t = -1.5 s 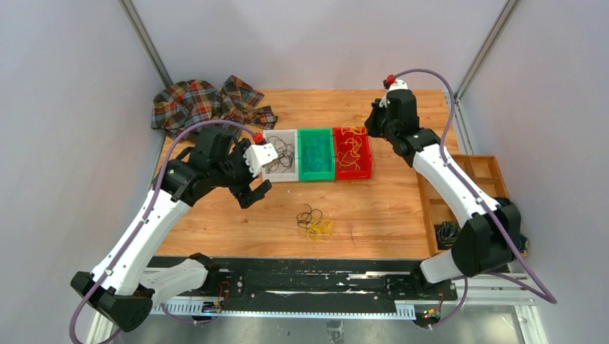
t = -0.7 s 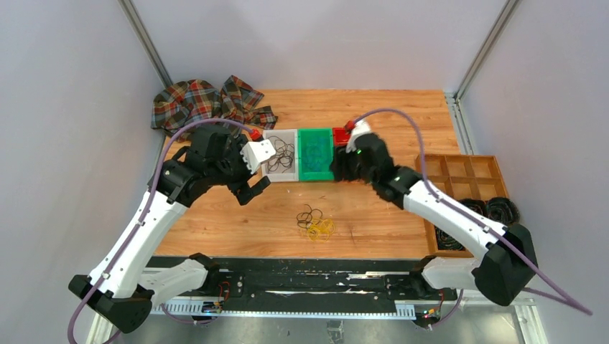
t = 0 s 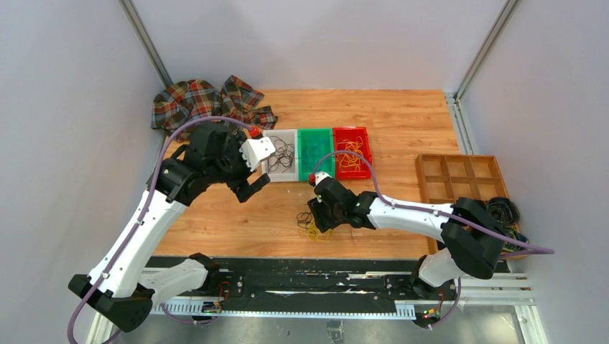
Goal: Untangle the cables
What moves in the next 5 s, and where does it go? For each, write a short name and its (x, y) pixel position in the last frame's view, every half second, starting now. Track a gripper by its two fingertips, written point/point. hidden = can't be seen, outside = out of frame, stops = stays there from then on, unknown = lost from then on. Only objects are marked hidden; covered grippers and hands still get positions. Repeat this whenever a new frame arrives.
black cable: (309, 218) (309, 218) (309, 218) (308, 216) (303, 199) (298, 172) (295, 199) (290, 205) (286, 203) (283, 193) (272, 191)
yellow cable: (319, 229) (319, 229) (319, 229) (318, 228) (314, 216) (306, 192) (303, 209) (301, 214) (299, 215) (298, 211) (305, 216)
robot's left gripper: (247, 160)/(262, 187) (246, 159)/(261, 187) (245, 159)/(260, 187) (245, 158)/(260, 186) (245, 158)/(260, 186) (255, 158)/(268, 187) (274, 169)/(279, 197) (278, 179)/(280, 191) (278, 185)/(278, 185) (277, 176)/(277, 176) (275, 171)/(275, 171)
robot's right gripper: (317, 225)/(327, 219) (305, 215)/(315, 209) (305, 217)/(311, 213) (304, 212)/(304, 212) (307, 168)/(307, 168) (301, 158)/(302, 158) (286, 178)/(286, 178) (281, 185)/(281, 184) (280, 185)/(280, 185) (281, 192)/(291, 183) (269, 191)/(278, 182)

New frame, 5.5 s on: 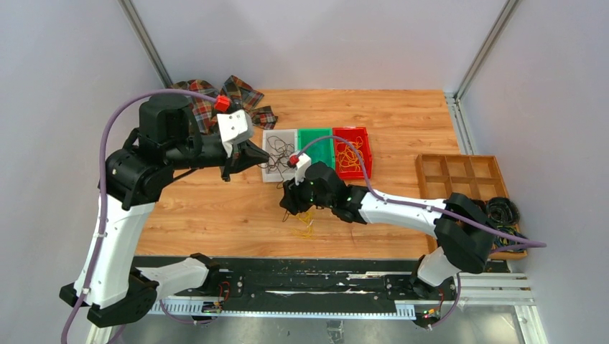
black cable: (280, 179) (281, 161) (281, 147) (283, 149) (280, 151) stops
yellow cable: (305, 221) (304, 218) (303, 215) (303, 215) (303, 215) (303, 215) (303, 215) (303, 214) (304, 210) (304, 201) (300, 201)
robot's left gripper: (269, 158)/(269, 158) (268, 142)/(268, 142) (275, 119)/(275, 119) (280, 129)/(280, 129) (279, 124)/(279, 124) (273, 134)/(280, 144) (257, 124)/(273, 151) (255, 156)/(269, 182) (256, 159)/(269, 185) (266, 172)/(274, 198) (277, 184)/(281, 209)
robot's right gripper: (280, 204)/(289, 197) (293, 202)/(308, 193) (312, 183)/(330, 173) (319, 186)/(338, 178) (321, 187)/(339, 179) (322, 189)/(340, 181) (308, 212)/(326, 201) (301, 225)/(314, 217) (306, 216)/(306, 216) (299, 196)/(299, 196) (293, 195)/(293, 194)

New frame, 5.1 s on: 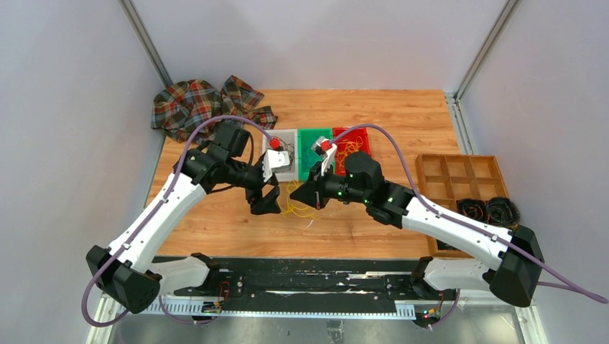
yellow cable: (299, 201) (297, 201) (297, 200) (297, 197) (299, 194) (298, 200) (294, 205) (288, 195) (285, 185) (280, 173) (276, 180)
robot's left gripper: (278, 186)/(282, 211) (283, 192)/(284, 212) (280, 194)/(280, 217) (280, 205)/(280, 207) (275, 186)/(275, 186) (273, 180)/(273, 180) (274, 181)/(274, 181) (274, 179)/(274, 179) (269, 162)/(269, 162) (260, 147)/(260, 147) (260, 148)/(260, 148)
robot's right gripper: (291, 195)/(291, 195) (286, 194)/(286, 194) (289, 189)/(289, 188) (289, 188)/(289, 187) (303, 191)/(311, 185) (294, 195)/(304, 185) (279, 197)/(289, 185) (278, 198)/(284, 191) (285, 205)/(289, 202) (286, 206)/(289, 202) (284, 207)/(298, 191)

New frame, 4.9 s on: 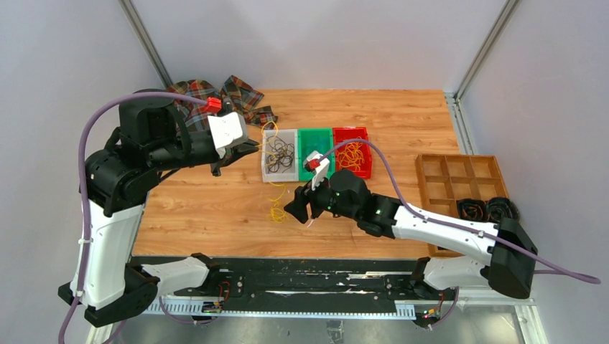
yellow cable: (276, 180) (277, 182) (278, 185) (278, 186) (291, 180) (345, 155) (354, 144) (354, 145) (353, 149) (352, 153) (351, 155)
robot's left gripper: (260, 148)/(260, 148) (260, 149)/(260, 149) (262, 154)/(262, 154) (262, 155)/(262, 155) (264, 163)/(264, 164) (250, 172)/(256, 203) (248, 165)/(256, 196) (248, 163)/(256, 195) (248, 159)/(257, 192) stops
robot's right gripper: (285, 207)/(297, 195) (280, 205)/(293, 189) (271, 198)/(282, 185) (280, 191)/(290, 180) (282, 184)/(282, 183) (334, 135)/(335, 134) (366, 106)/(366, 105) (363, 107)/(363, 107) (363, 146)/(363, 146) (351, 156)/(352, 156) (344, 147)/(347, 147)

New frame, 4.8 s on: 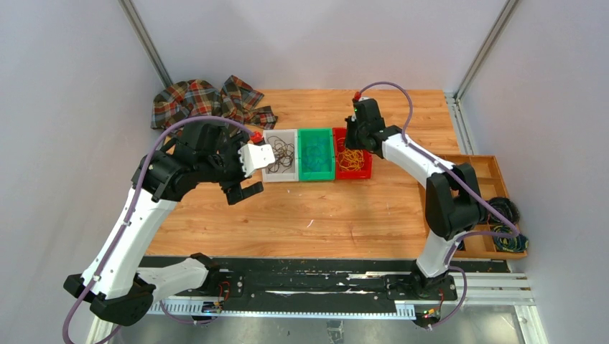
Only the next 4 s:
robot's left gripper: (248, 159)/(257, 191) (247, 155)/(258, 186) (233, 150)/(253, 171) (226, 173)/(249, 184) (218, 162)/(243, 168) (218, 168)/(243, 173) (214, 169)/(240, 172) (213, 167)/(239, 170) (211, 165)/(237, 167)
robot's right gripper: (345, 144)/(345, 144) (343, 152)/(359, 152) (372, 136)/(396, 139) (433, 167)/(455, 181) (436, 162)/(458, 176) (435, 173)/(456, 186) (421, 183)/(444, 192) (408, 172)/(433, 175) (407, 171)/(433, 175)

